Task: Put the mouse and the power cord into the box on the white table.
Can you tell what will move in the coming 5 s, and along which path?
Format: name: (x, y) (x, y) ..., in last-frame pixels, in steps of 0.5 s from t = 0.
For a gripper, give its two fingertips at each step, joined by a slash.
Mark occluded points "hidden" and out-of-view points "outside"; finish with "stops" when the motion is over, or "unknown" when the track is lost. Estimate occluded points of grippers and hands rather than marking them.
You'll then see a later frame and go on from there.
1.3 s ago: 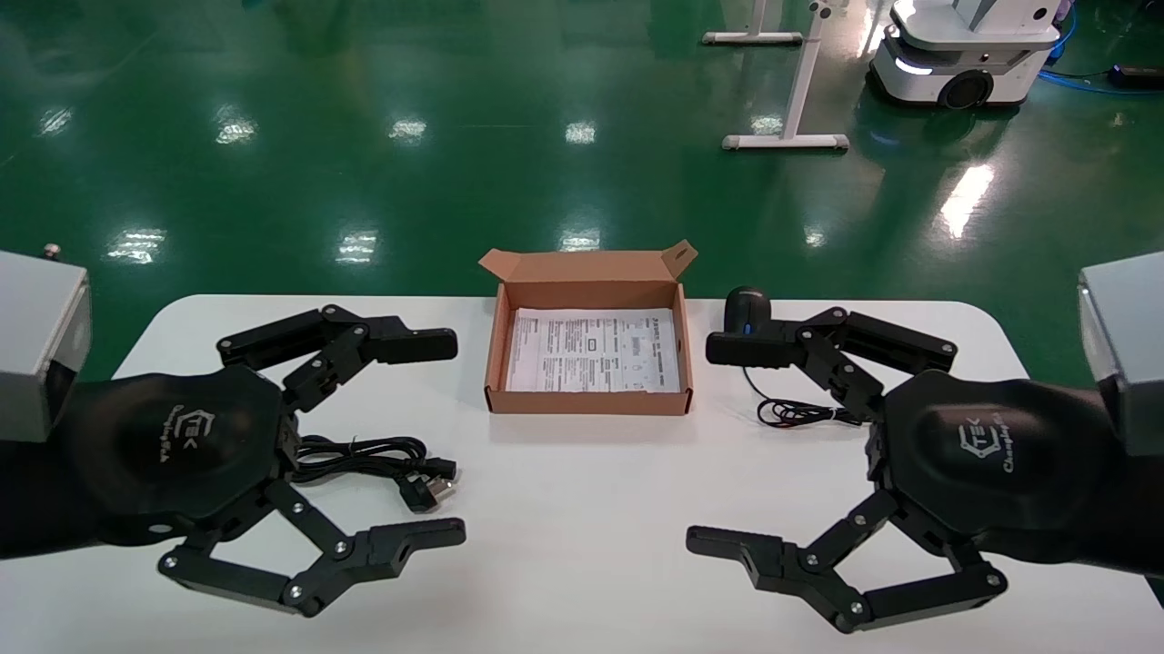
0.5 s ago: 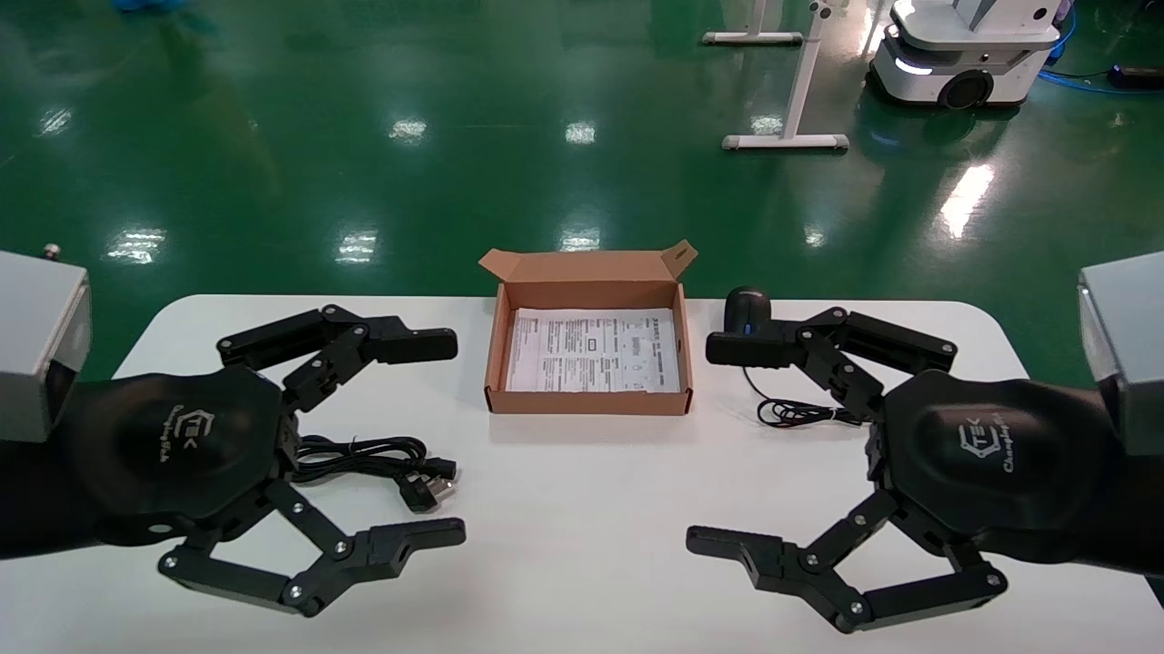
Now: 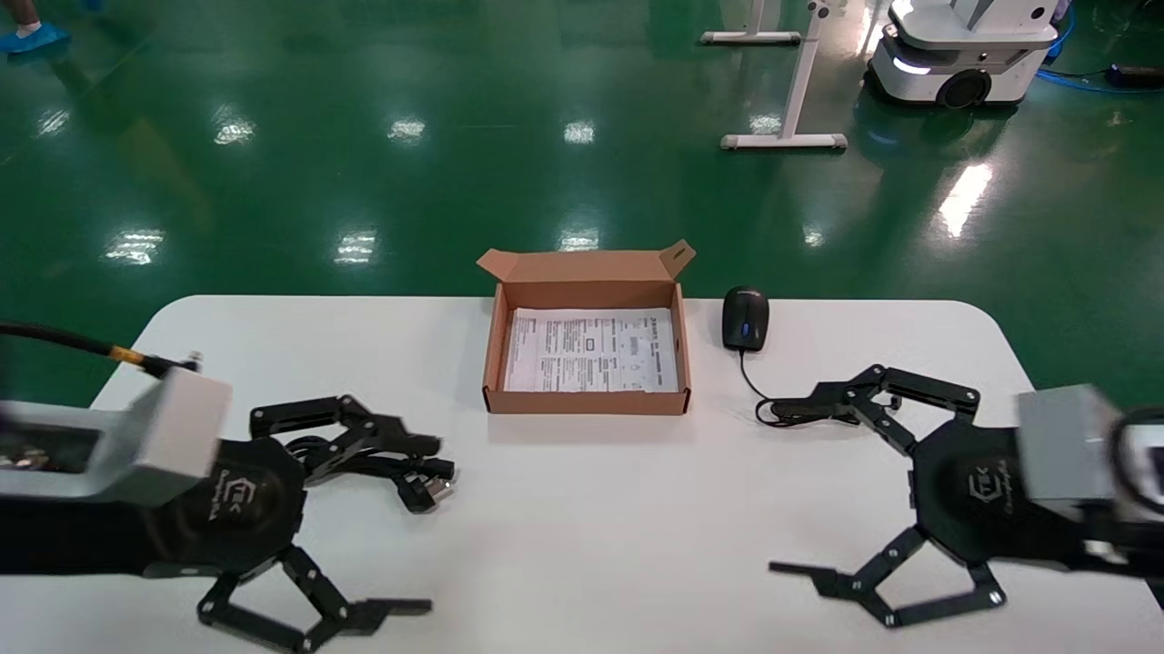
black wired mouse: (748, 322) (748, 322) (748, 322) (748, 322) (748, 322) (746, 320) (743, 317) (734, 278) (631, 272) (572, 314) (562, 337)
bundled black power cord: (371, 467) (371, 467) (371, 467) (371, 467) (371, 467) (371, 457) (371, 445) (354, 304) (361, 60) (364, 31) (354, 80)
robot's left gripper: (436, 538)/(438, 420) (378, 489)/(376, 408) (345, 483)/(347, 411) (337, 485)/(339, 416) (340, 479)/(342, 414) (346, 472)/(346, 424) (346, 443)/(346, 423) (322, 286)/(319, 277) (322, 19)/(316, 9) (317, 3)/outside (313, 56)/(307, 47)
robot's right gripper: (792, 488)/(807, 381) (843, 450)/(849, 375) (848, 426)/(856, 358) (840, 417)/(849, 352) (842, 414)/(852, 353) (839, 405)/(846, 362) (838, 385)/(840, 368) (829, 231)/(831, 224) (721, 147)/(722, 140) (624, 237)/(624, 231) (595, 286)/(595, 280)

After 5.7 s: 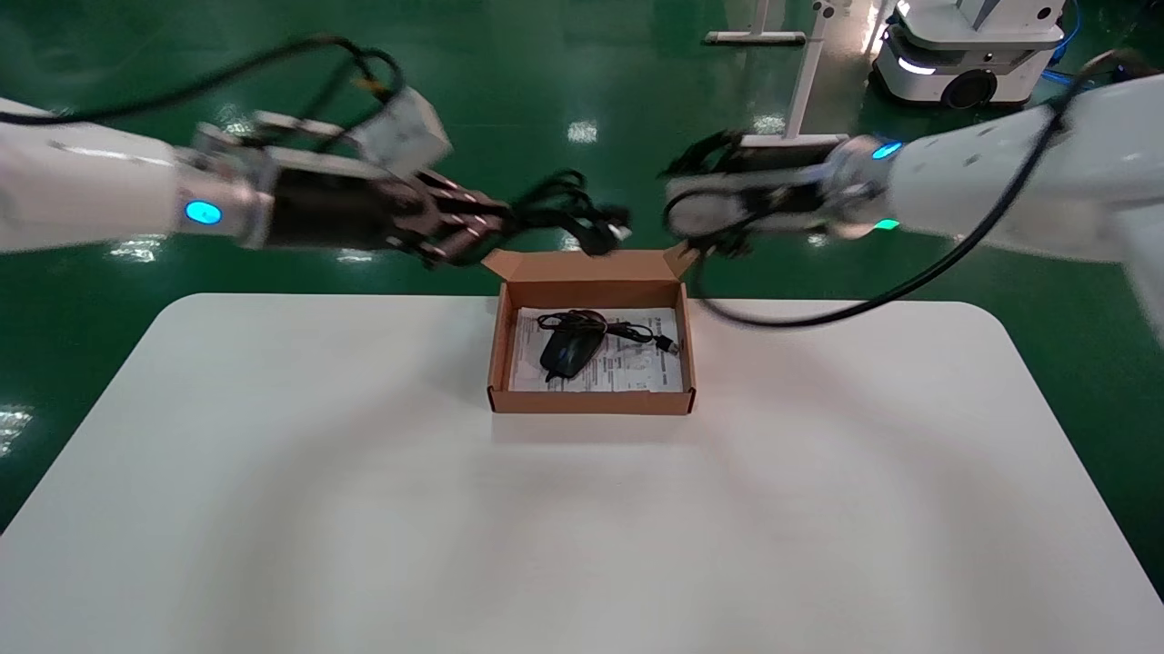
bundled black power cord: (540, 216) (577, 276) (589, 311) (585, 329) (582, 347) stops
robot's left gripper: (504, 207)/(501, 201) (561, 280)/(558, 275) (566, 289)/(562, 280) (574, 288)/(559, 265) (556, 290)/(524, 241) (510, 322)/(476, 242) (452, 441)/(436, 310) (437, 485)/(429, 337) (441, 470)/(430, 328) stops
robot's right gripper: (691, 204)/(691, 179) (817, 178)/(828, 118) (830, 205)/(849, 128) (782, 227)/(815, 148) (747, 257)/(788, 174) (729, 321)/(768, 225) (732, 465)/(750, 332) (738, 517)/(748, 366) (736, 499)/(749, 355) stops

